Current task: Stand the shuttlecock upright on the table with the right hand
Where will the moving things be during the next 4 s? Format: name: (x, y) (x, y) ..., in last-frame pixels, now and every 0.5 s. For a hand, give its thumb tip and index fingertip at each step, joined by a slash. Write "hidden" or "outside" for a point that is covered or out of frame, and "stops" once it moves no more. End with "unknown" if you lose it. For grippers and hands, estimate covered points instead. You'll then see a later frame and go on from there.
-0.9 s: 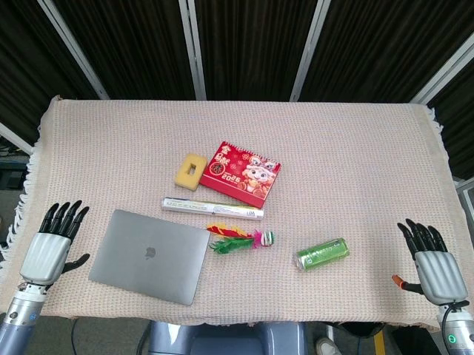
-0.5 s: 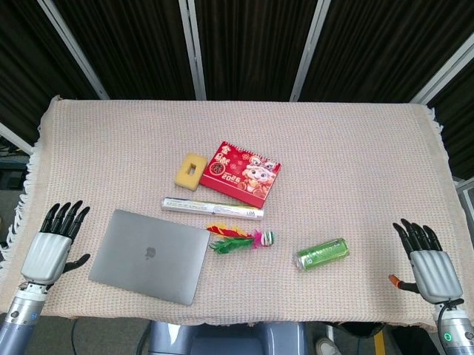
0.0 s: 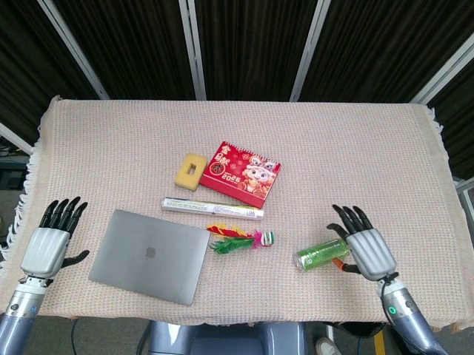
colorful feather shuttlecock: (241, 239) (241, 239) (241, 239) (241, 239) (241, 239) (240, 233) (250, 226) (255, 225) (256, 226)
left robot hand: (87, 252)/(86, 203) (80, 242)/(73, 192) (73, 237)/(62, 187) (67, 236)/(54, 185) (65, 235)/(52, 185) (69, 239)/(57, 188) (73, 243)/(63, 192) (75, 245)/(66, 194) (77, 247)/(69, 195)
right robot hand: (334, 260)/(328, 226) (289, 251)/(278, 220) (254, 253)/(241, 222) (235, 252)/(220, 224) (229, 251)/(217, 227) (236, 243)/(227, 225) (254, 236)/(249, 217) (266, 232)/(258, 190) (299, 239)/(292, 188)

